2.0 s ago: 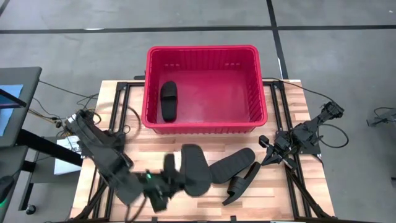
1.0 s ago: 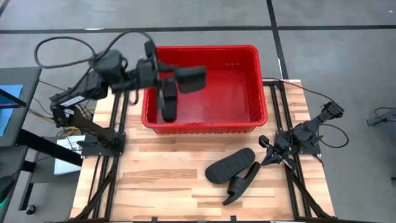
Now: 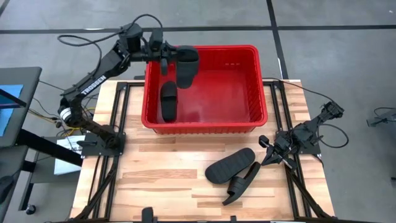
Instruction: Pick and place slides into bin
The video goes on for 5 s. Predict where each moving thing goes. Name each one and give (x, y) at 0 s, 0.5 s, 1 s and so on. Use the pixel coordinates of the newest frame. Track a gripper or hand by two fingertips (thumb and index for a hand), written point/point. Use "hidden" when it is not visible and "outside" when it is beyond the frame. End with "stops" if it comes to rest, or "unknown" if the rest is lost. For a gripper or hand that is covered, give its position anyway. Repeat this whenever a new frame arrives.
black slide sandal: (186, 66) (187, 76) (187, 87) (189, 93) (191, 94) (191, 93) (190, 92) (188, 93) stops
robot's left gripper: (184, 53)/(184, 54) (184, 62)/(185, 63) (185, 72)/(185, 73) (186, 78)/(186, 79) (191, 80)/(191, 81) (194, 80)/(194, 81) (190, 79)/(190, 79) stops

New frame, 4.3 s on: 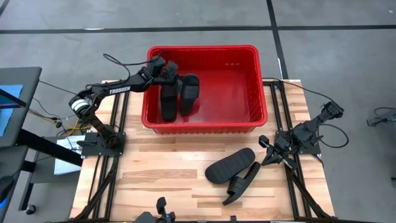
robot's left gripper: (189, 80)/(190, 80) (188, 79)/(188, 80) (186, 80)/(187, 80) (185, 79)/(187, 81) (184, 80)/(186, 81) (183, 78)/(185, 81) (181, 78)/(184, 81) (181, 77)/(184, 81) (181, 76)/(184, 80) (178, 75)/(182, 80) (179, 74)/(182, 81)

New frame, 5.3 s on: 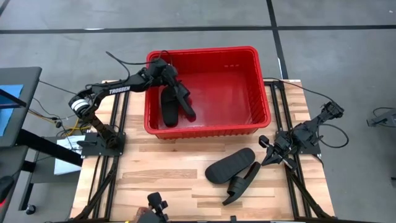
human hand: (149, 211)/(146, 208) (152, 208)/(148, 207) (156, 207)/(153, 204) (154, 206)/(150, 204) (148, 211)/(143, 213) outside outside outside outside outside outside
robot's left gripper: (180, 75)/(183, 81) (181, 76)/(183, 82) (185, 75)/(186, 81) (184, 73)/(185, 80) (178, 76)/(180, 82) (173, 81)/(175, 87) (178, 89)/(180, 95) (181, 92)/(183, 99) stops

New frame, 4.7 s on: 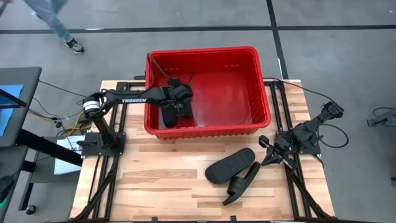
robot's left gripper: (182, 92)/(183, 98) (181, 90)/(182, 96) (182, 94)/(182, 94) (184, 93)/(184, 93) (185, 94)/(185, 94) (183, 92)/(184, 97) (182, 89)/(183, 95) (181, 88)/(182, 94) (182, 92)/(182, 92) (186, 91)/(186, 91) (189, 89)/(189, 89)

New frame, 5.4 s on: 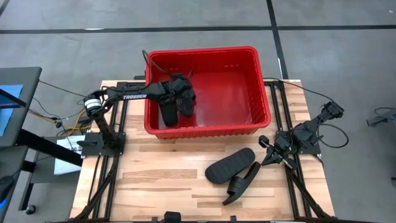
robot's left gripper: (185, 91)/(185, 91) (183, 92)/(183, 93) (184, 90)/(184, 96) (185, 86)/(186, 96) (184, 88)/(185, 97) (184, 97)/(184, 97) (184, 94)/(184, 94) (185, 93)/(185, 96) (182, 92)/(183, 101) (183, 92)/(184, 101) (183, 87)/(184, 97)

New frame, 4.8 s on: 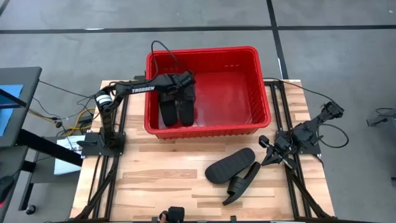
robot's left gripper: (184, 91)/(184, 100) (191, 75)/(194, 83) (177, 52)/(179, 63) (166, 85)/(164, 97) (166, 109)/(163, 121) (154, 127)/(148, 139) (145, 126)/(141, 138) (149, 130)/(145, 141) (150, 132)/(147, 142) stops
robot's right gripper: (261, 165)/(261, 165) (261, 165)/(261, 165) (261, 165)/(261, 165) (261, 165)/(261, 165) (261, 165)/(261, 165) (261, 165)/(261, 165) (261, 165)/(261, 165) (261, 165)/(261, 165) (262, 165)/(262, 165) (280, 151)/(280, 151) (289, 139)/(289, 139)

